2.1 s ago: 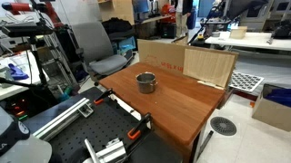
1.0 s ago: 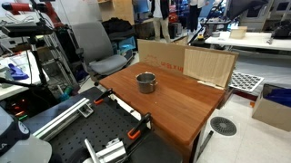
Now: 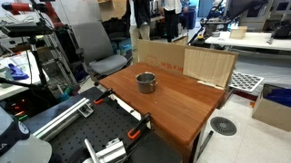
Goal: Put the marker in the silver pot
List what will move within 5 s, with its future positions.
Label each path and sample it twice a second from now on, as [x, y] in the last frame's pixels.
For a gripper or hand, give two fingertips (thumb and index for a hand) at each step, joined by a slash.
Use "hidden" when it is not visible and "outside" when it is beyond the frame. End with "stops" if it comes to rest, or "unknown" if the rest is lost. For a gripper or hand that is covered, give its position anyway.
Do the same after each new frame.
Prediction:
gray office chair: [100, 53] [100, 53] [99, 54] [101, 56] [102, 57] [103, 58] [104, 58] [105, 58] [106, 58] [107, 58] [109, 58]
hand on the left: outside [97, 21]/[95, 21] [99, 22]/[96, 23] [98, 23]/[97, 25] [98, 25]/[98, 28] outside outside outside outside outside outside
hand on the right: [144, 24]/[143, 26] [121, 26]/[124, 29] [120, 35]/[122, 38] [126, 30]/[128, 33] [133, 26]/[134, 28] outside outside outside [98, 25]/[99, 27] outside outside
gripper: outside outside [97, 1]/outside [109, 14]/[96, 10] [126, 30]/[114, 26] [141, 37]/[130, 34] [152, 46]/[139, 44] [154, 58]/[142, 56] [153, 73]/[141, 70] [154, 80]/[142, 79] [150, 81]/[144, 81]

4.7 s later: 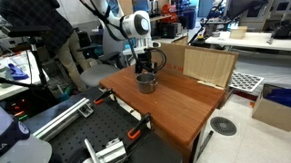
white marker with black cap: hidden hidden [147, 74] [142, 74] [138, 71] [135, 63] [136, 61] [141, 64] [146, 68] [149, 73] [148, 75]
gray office chair: [108, 58] [110, 58] [114, 57] [117, 57] stops
gripper: [152, 81]/[142, 80] [149, 80]/[145, 80] [149, 78]/[146, 78] [143, 76]/[140, 76] [140, 73]/[137, 73] [137, 64]/[134, 64] [139, 60]/[135, 60] [146, 61]/[143, 61] [152, 64]/[149, 63] [154, 70]/[151, 69] [151, 72]/[148, 72]

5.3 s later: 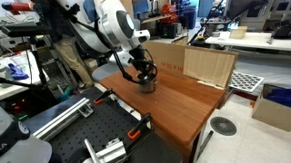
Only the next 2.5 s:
gripper: [150, 76]/[147, 75] [152, 79]/[145, 77] [153, 79]/[145, 77] [151, 71]/[144, 69] [147, 65]/[140, 62] [143, 61]/[136, 58]

